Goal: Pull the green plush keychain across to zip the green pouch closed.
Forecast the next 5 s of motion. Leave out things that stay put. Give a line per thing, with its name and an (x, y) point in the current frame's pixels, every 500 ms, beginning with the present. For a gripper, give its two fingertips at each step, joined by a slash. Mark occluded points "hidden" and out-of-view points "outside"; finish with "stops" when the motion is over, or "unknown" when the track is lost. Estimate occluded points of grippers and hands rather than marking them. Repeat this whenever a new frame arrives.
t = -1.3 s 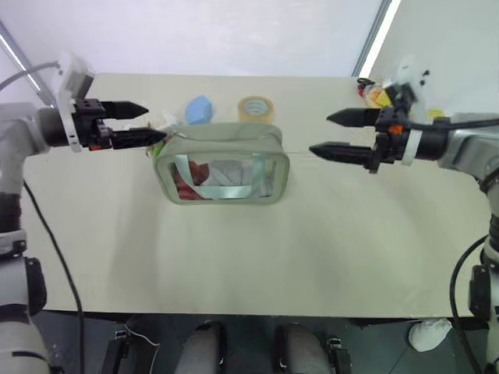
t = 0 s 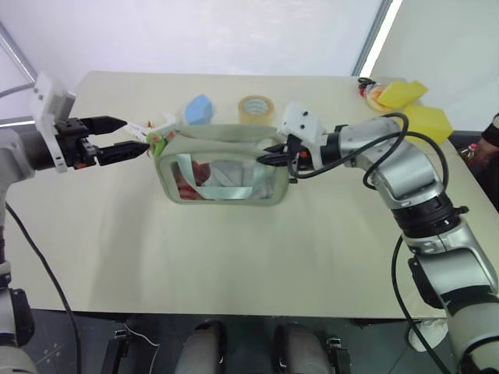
green pouch with clear window: (222, 164) (229, 153) (237, 157) (242, 159) stops
green plush keychain: (158, 142) (175, 120) (182, 126) (183, 129) (184, 129) (186, 129) (184, 119) (228, 125) (232, 121) (236, 118) (240, 116)
left gripper: (127, 123)/(150, 146) (139, 117)/(162, 140) (146, 117)/(167, 141) (143, 113)/(164, 133) (157, 118)/(175, 135) (175, 123)/(186, 138) (182, 114)/(183, 118) (226, 118)/(228, 122) (214, 127)/(216, 130) (202, 136)/(203, 139) (193, 145)/(194, 147)
right gripper: (264, 150)/(257, 160) (263, 142)/(256, 151) (273, 146)/(267, 156) (292, 148)/(287, 166) (296, 152)/(291, 165) (296, 154)/(291, 162) (293, 153)/(288, 161) (292, 148)/(287, 155) stops

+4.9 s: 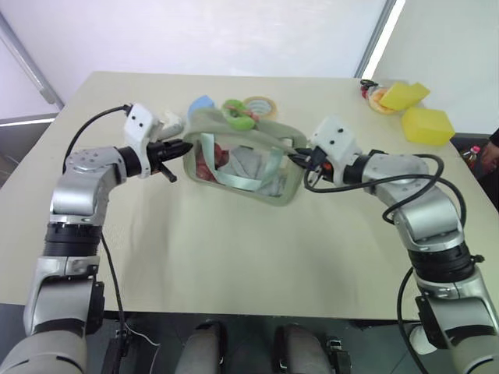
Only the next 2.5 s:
green pouch with clear window: (245, 157) (249, 156) (251, 155) (252, 155) (260, 156) (264, 157)
left gripper: (192, 143)/(193, 146) (195, 152)/(196, 154) (196, 156)/(198, 159) (197, 156)/(199, 158) (204, 156)/(206, 159) (209, 157)/(211, 159)
right gripper: (293, 150)/(288, 156) (264, 124)/(253, 141) (239, 105)/(225, 130) (247, 113)/(238, 129) (303, 132)/(300, 142) (324, 174)/(323, 180)

